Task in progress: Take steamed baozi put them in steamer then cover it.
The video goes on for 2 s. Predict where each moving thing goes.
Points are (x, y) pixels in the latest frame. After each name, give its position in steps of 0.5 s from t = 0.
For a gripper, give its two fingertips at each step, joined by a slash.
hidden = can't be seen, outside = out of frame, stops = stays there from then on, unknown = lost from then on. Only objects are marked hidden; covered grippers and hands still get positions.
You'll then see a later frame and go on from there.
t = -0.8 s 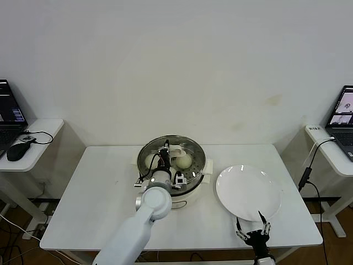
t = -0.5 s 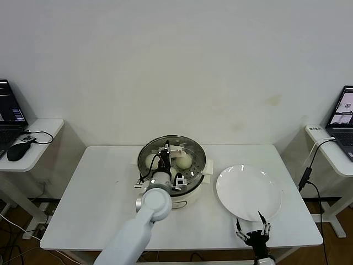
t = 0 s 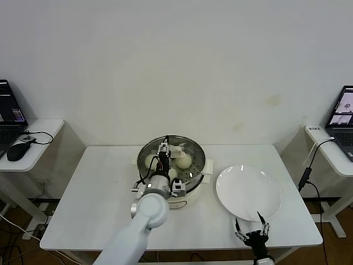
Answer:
robot's left gripper: (167, 136)/(169, 146) (152, 144)/(161, 161) (108, 176)/(132, 185) (88, 208)/(114, 207) (85, 219)/(110, 217)
robot's right gripper: (257, 212)/(236, 218) (259, 214)/(238, 220) (257, 213)/(236, 220) (250, 215)/(229, 222) (244, 215)/(223, 223)

